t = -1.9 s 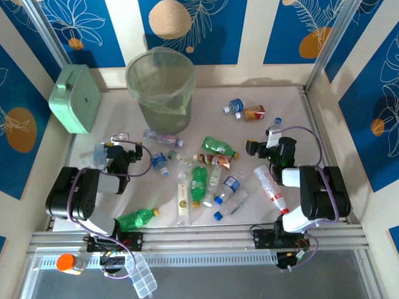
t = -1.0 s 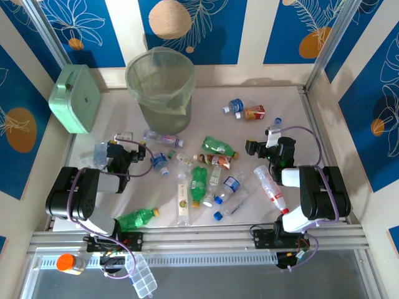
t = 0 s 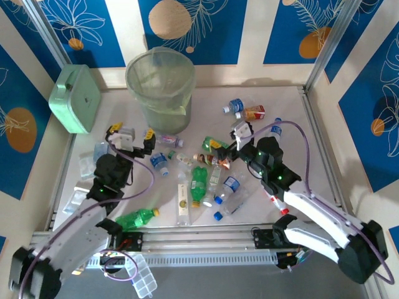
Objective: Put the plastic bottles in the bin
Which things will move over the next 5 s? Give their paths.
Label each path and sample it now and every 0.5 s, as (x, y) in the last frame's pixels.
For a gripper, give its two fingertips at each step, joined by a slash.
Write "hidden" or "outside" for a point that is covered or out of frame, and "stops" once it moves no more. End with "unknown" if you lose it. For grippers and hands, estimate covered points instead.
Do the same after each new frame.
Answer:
green bottle with yellow cap: (137, 219) (137, 219) (137, 219) (137, 219) (137, 219) (142, 212) (150, 202) (159, 192) (157, 191) (153, 189) (152, 166)
robot's left gripper: (114, 124)/(141, 126) (91, 163)/(108, 148) (116, 203)/(132, 182) (133, 213)/(148, 193) (132, 222)/(147, 201) (132, 211)/(141, 197) (144, 190)/(156, 182) (148, 185)/(166, 181) (144, 184)/(159, 180) (143, 183)/(155, 179) (140, 166)/(153, 165)
robot's right gripper: (215, 136)/(237, 123) (232, 138)/(254, 135) (234, 150)/(255, 153) (234, 154)/(255, 156) (234, 154)/(255, 156) (233, 154)/(255, 156) (234, 153)/(255, 154) (227, 159)/(246, 153) (226, 159)/(245, 153) (227, 158)/(244, 153) (219, 159)/(236, 152)

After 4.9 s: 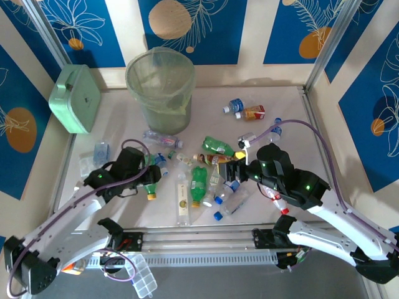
green bottle with yellow cap: (149, 175) (165, 130) (165, 108) (165, 85) (165, 72) hidden hidden hidden hidden hidden hidden
robot's left gripper: (139, 170)/(151, 169) (155, 124)/(168, 125) (153, 68)/(166, 64) (150, 62)/(162, 59) (155, 79)/(166, 77) (154, 89)/(170, 87) (150, 78)/(167, 76) (137, 95)/(156, 93) (142, 139)/(159, 141) (142, 143)/(159, 145) (144, 143)/(162, 147)
robot's right gripper: (222, 159)/(240, 153) (214, 155)/(231, 148) (220, 148)/(238, 142) (219, 149)/(236, 143) (217, 150)/(234, 144) (218, 148)/(236, 142) (224, 143)/(243, 137) (236, 150)/(255, 151) (257, 164)/(274, 173) (269, 161)/(281, 181) (279, 171)/(277, 193)

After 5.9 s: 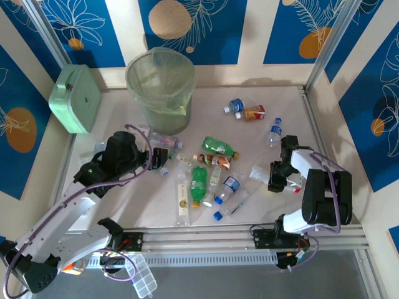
clear bottle with red cap: (274, 180) (277, 164) (251, 143) (235, 142) (229, 144) (223, 139) (199, 107) (167, 61) (165, 65) hidden hidden
robot's left gripper: (141, 142)/(159, 146) (146, 144)/(163, 149) (174, 146)/(190, 154) (208, 150)/(218, 159) (224, 153)/(228, 161) (227, 152)/(229, 157) (193, 115)/(199, 117) (160, 70)/(169, 69) (159, 80)/(169, 79) (155, 83)/(172, 81) (148, 78)/(166, 76)
robot's right gripper: (276, 177)/(274, 189) (281, 162)/(282, 173) (250, 132)/(257, 137) (224, 138)/(228, 137) (219, 140)/(223, 139) (218, 138)/(226, 137) (235, 132)/(250, 135) (238, 138)/(254, 141) (239, 140)/(256, 142) stops

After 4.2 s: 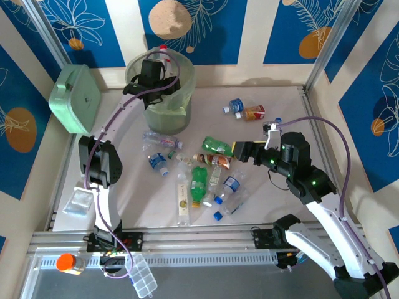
clear bottle with red cap: (165, 69) hidden hidden (168, 102) stops
clear bottle with blue label: (274, 133) (274, 133) (274, 133) (274, 133) hidden (274, 133) (274, 133) (275, 133) (274, 136) (244, 140) (214, 144)
robot's left gripper: (157, 83)/(171, 82) (154, 83)/(171, 81) (139, 77)/(158, 74) (138, 124)/(155, 122) (142, 136)/(159, 135) (143, 135)/(160, 134) (144, 135)/(160, 134) (144, 136)/(161, 135) (144, 136)/(161, 135) (150, 131)/(165, 131) (171, 123)/(185, 126)
robot's right gripper: (238, 141)/(255, 143) (240, 141)/(257, 143) (244, 140)/(261, 143) (250, 157)/(268, 167) (260, 134)/(278, 142) (271, 121)/(289, 128) (269, 126)/(287, 132) (273, 131)/(285, 137) (275, 135)/(284, 140) (243, 115)/(254, 118) (203, 147)/(210, 142)

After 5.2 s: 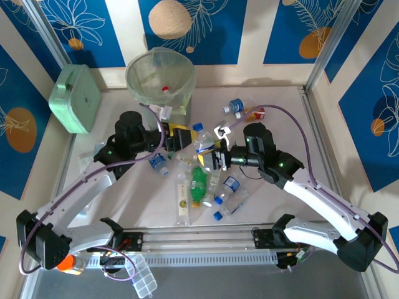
clear bottle with blue label: (204, 146) (204, 153) (204, 153) (206, 153) (207, 151) (190, 112) (177, 83) hidden hidden hidden hidden
robot's left gripper: (182, 123)/(194, 128) (202, 127)/(209, 132) (201, 128)/(208, 133) (200, 128)/(204, 131) (201, 127)/(205, 130) (187, 102)/(192, 104) (139, 41)/(145, 39) (136, 65)/(142, 62) (137, 79)/(146, 77) (138, 78)/(153, 76) (125, 78)/(142, 74)
robot's right gripper: (200, 153)/(207, 148) (199, 158)/(206, 153) (200, 157)/(206, 152) (201, 158)/(207, 153) (201, 160)/(210, 152) (209, 158)/(224, 147) (217, 156)/(235, 146) (223, 154)/(242, 147) (222, 152)/(243, 147) stops

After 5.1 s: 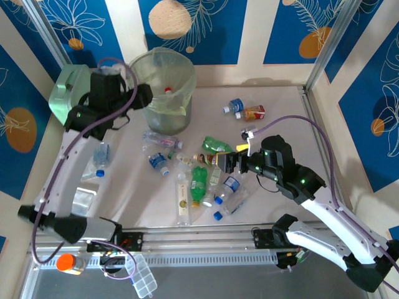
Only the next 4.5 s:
clear bottle with blue cap: (101, 158) (101, 158) (101, 158) (105, 157) (111, 155) (115, 152) (120, 142) (127, 120) (138, 76) (153, 63)
robot's left gripper: (122, 92)/(139, 88) (94, 151)/(113, 140) (83, 151)/(105, 143) (91, 156)/(110, 150) (99, 154)/(112, 150) (104, 151)/(114, 148) (100, 138)/(109, 133) (114, 119)/(123, 115) (124, 65)/(133, 62) (138, 53)/(146, 50)
robot's right gripper: (221, 151)/(240, 146) (218, 161)/(237, 156) (217, 159)/(235, 154) (220, 158)/(237, 154) (220, 157)/(237, 153) (221, 155)/(238, 152) (219, 154)/(236, 150) (211, 158)/(228, 150) (210, 156)/(228, 148) (216, 151)/(235, 144)

